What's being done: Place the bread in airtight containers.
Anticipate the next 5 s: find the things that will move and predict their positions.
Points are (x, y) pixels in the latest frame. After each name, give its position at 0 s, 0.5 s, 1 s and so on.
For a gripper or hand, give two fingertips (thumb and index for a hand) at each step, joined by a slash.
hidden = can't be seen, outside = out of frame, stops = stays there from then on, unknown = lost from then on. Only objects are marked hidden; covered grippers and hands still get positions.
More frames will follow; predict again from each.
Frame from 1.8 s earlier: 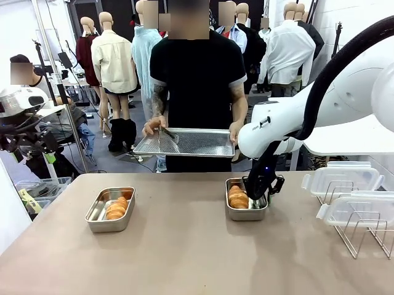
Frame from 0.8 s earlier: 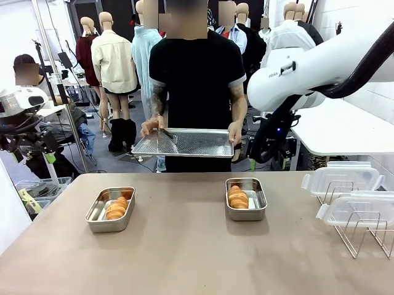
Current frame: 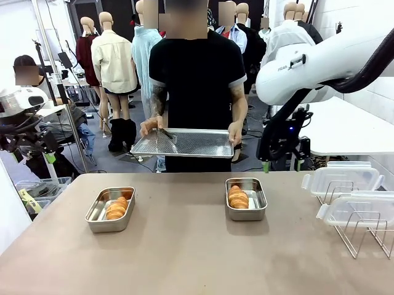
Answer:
metal baking tray: (183, 143) (183, 143) (203, 138) (223, 132) (267, 120) (316, 121) (344, 129) (347, 131) stops
metal tongs: (163, 134) (163, 134) (178, 130) (194, 127) (251, 119) (314, 122) hidden hidden hidden hidden hidden
hand on the left: (161, 128)/(147, 135) (160, 128)/(147, 135) (173, 125)/(162, 134) (185, 121)/(178, 134) (241, 113)/(242, 128) (306, 114)/(307, 126) (334, 122)/(337, 130) (329, 127)/(332, 136) (265, 149)/(262, 157) (167, 170)/(163, 177) (158, 171)/(155, 177)
hand on the right: (231, 140)/(230, 145) (231, 140)/(230, 146) (244, 133)/(242, 137) (257, 125)/(254, 129) (280, 111)/(275, 115) (306, 108)/(305, 112) (325, 111)/(324, 115) (319, 112)/(322, 112) (292, 124)/(297, 122) (248, 168)/(253, 172) (233, 169)/(239, 175)
robot's right gripper: (293, 172)/(265, 172) (334, 164)/(304, 165) (356, 163)/(326, 163) stops

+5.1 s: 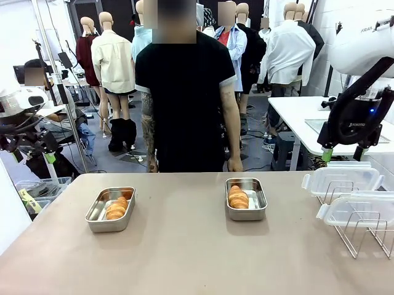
hand on the left: (156, 171)/(154, 178) (156, 171)/(154, 178) (166, 173)/(163, 179) (175, 172)/(172, 179) stops
hand on the right: (230, 170)/(236, 176) (229, 170)/(235, 176) (239, 171)/(243, 178) (244, 171)/(248, 178) stops
robot's right gripper: (355, 161)/(326, 161) (355, 161)/(326, 161) (370, 171)/(353, 179) (377, 176)/(389, 190) (374, 179)/(387, 192) (359, 183)/(370, 201) (352, 185)/(360, 203) (347, 192)/(353, 210) (349, 199)/(352, 208) (350, 202)/(351, 204) (352, 198)/(353, 200)

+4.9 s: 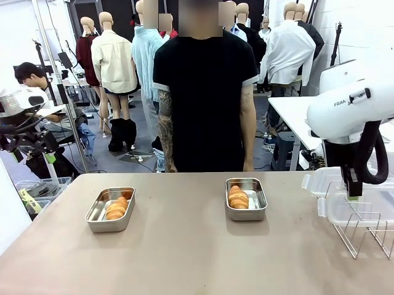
clear plastic lid: (363, 205) (362, 201) (359, 190) (341, 151) (308, 108) (285, 94) (273, 99) (268, 104) (265, 109) (259, 114) (238, 117)
hand on the left: (175, 172)/(172, 179) (175, 172)/(172, 179) (176, 172)/(173, 179) (178, 172)/(174, 179) (197, 154)/(196, 165) (237, 112)/(246, 132) (241, 108)/(258, 124) (240, 108)/(255, 113) (239, 111)/(253, 116) (234, 115)/(248, 121) (216, 115)/(231, 125)
hand on the right: (244, 171)/(247, 177) (244, 171)/(247, 177) (244, 171)/(247, 177) (244, 171)/(248, 177) (253, 155)/(259, 164) (271, 114)/(281, 130) (280, 107)/(290, 119) (278, 104)/(289, 114) (277, 108)/(287, 116) (273, 112)/(279, 119) (252, 110)/(250, 110)
robot's right gripper: (352, 200)/(352, 201) (351, 198)/(351, 200) (349, 183)/(350, 185) (335, 137)/(337, 139) (283, 90)/(284, 93) (272, 89)/(273, 91) (263, 98)/(264, 100) (259, 100)/(260, 102) (260, 98)/(262, 103) (284, 96)/(293, 110) (313, 115)/(326, 125)

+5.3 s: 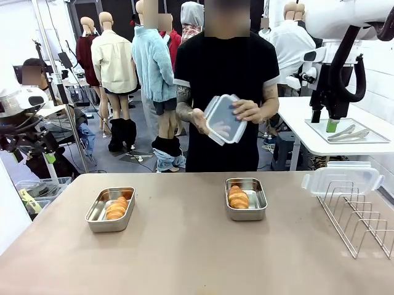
clear plastic lid: (225, 119) (190, 117) (185, 129) (187, 135) (206, 143) (237, 179) (245, 191) stops
hand on the left: (205, 116)/(220, 128) (172, 114)/(188, 120) (174, 126)/(178, 133) (177, 131)/(176, 140) (193, 139)/(188, 147) (220, 174)/(209, 179) (228, 185)/(216, 192) (229, 187)/(220, 197) (231, 187)/(225, 199) (247, 193)/(240, 207) (239, 190)/(231, 205)
hand on the right: (239, 109)/(233, 104) (207, 114)/(200, 124) (200, 127)/(199, 133) (200, 132)/(202, 138) (222, 137)/(228, 144) (252, 172)/(264, 176) (259, 184)/(273, 188) (259, 186)/(270, 193) (252, 181)/(266, 192) (246, 177)/(258, 187) (247, 176)/(253, 181)

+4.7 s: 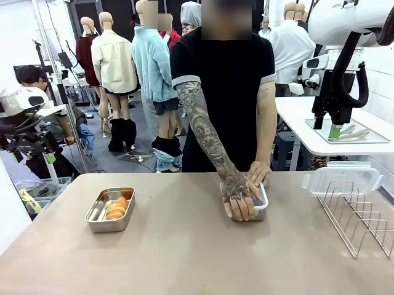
hand on the left: (260, 199)/(253, 216) (224, 185)/(216, 197) (188, 171)/(179, 179) (172, 167)/(163, 173) (169, 169)/(163, 175) (166, 171)/(163, 178) (174, 171)/(170, 178) (179, 171)/(175, 178) stops
hand on the right: (247, 178)/(252, 184) (247, 175)/(254, 179) (247, 172)/(257, 174) (245, 170)/(255, 173) (242, 171)/(249, 175) (239, 171)/(244, 177) (244, 171)/(248, 177) stops
robot's right gripper: (318, 131)/(332, 139) (318, 131)/(332, 139) (318, 131)/(332, 139) (318, 131)/(332, 139) (317, 131)/(331, 139) (324, 138)/(337, 147) (326, 152)/(335, 163) (327, 162)/(336, 173) (332, 167)/(339, 178) (330, 171)/(334, 176) (331, 173)/(331, 174)

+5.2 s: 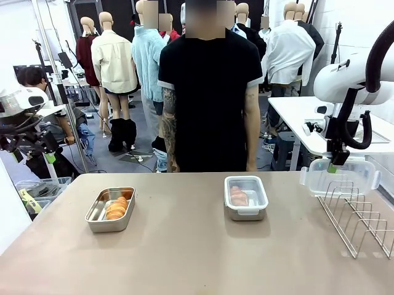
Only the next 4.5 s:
clear plastic lid: (340, 177) (340, 177) (332, 160) (306, 140) (270, 121) (259, 116) (259, 116) (255, 119) (236, 121) (209, 133)
hand on the left: (178, 171)/(174, 178) (178, 171)/(174, 178) (178, 171)/(174, 178) (194, 156)/(195, 170) (222, 130)/(229, 156) (235, 121)/(254, 123) (235, 122)/(252, 121) (234, 127)/(248, 130) (220, 131)/(225, 143) (196, 124)/(195, 133)
hand on the right: (247, 171)/(251, 177) (247, 171)/(251, 177) (247, 171)/(251, 177) (254, 157)/(259, 167) (265, 134)/(273, 150) (272, 116)/(280, 124) (272, 116)/(280, 123) (268, 117)/(273, 123) (248, 109)/(241, 113) (220, 124)/(215, 127)
robot's right gripper: (331, 173)/(331, 174) (330, 173)/(331, 174) (324, 156)/(324, 157) (301, 129)/(302, 130) (263, 115)/(264, 117) (255, 114)/(256, 116) (256, 115)/(257, 116) (268, 112)/(274, 121) (296, 124)/(312, 134) (310, 136)/(326, 143)

